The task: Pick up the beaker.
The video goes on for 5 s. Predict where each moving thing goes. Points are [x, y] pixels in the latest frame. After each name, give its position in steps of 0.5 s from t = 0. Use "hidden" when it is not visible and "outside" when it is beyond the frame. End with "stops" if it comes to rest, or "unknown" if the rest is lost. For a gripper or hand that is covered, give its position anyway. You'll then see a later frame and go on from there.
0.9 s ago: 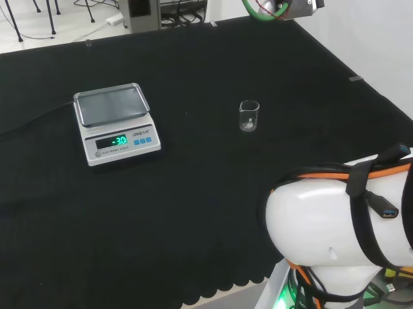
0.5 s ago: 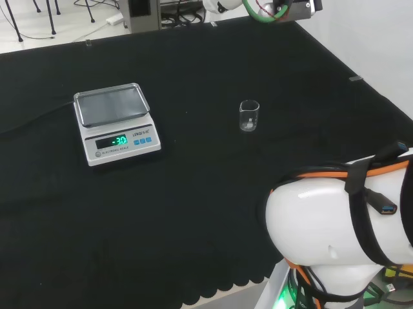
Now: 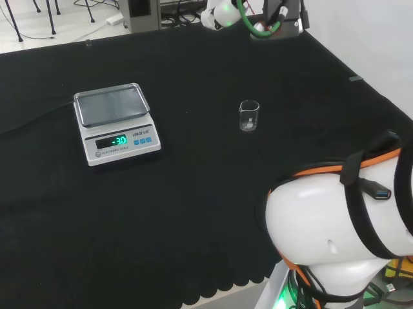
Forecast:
robot's hand: outside [214, 30] [218, 55] [223, 72] [231, 83] [236, 85] [240, 95] [245, 106] [243, 109] [241, 110] [244, 111]

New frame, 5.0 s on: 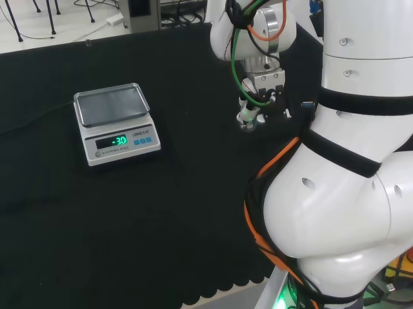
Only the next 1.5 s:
small glass beaker: [248, 116] [248, 115] [246, 108] [243, 92]
robot's hand: [244, 111] [243, 110] [241, 102] [238, 86]

